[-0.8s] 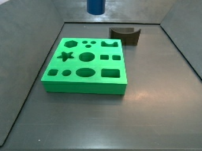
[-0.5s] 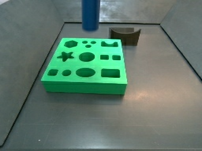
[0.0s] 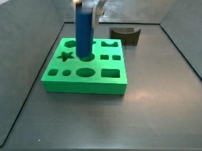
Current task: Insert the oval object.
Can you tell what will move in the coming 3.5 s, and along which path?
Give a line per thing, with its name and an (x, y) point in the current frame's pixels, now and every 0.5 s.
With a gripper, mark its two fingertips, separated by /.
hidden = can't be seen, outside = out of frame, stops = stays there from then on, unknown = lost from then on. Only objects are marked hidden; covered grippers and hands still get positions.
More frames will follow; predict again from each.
blue oval peg: (84, 33) (74, 49) (74, 56) (79, 57) (82, 57) (83, 58) (83, 61) (83, 68)
robot gripper: (94, 28)/(76, 21) (82, 48)/(67, 41) (80, 57)/(68, 48) (83, 58)/(76, 48) (84, 59)/(81, 48) (83, 59)/(83, 48) (83, 63)/(85, 51) (82, 71)/(85, 60)

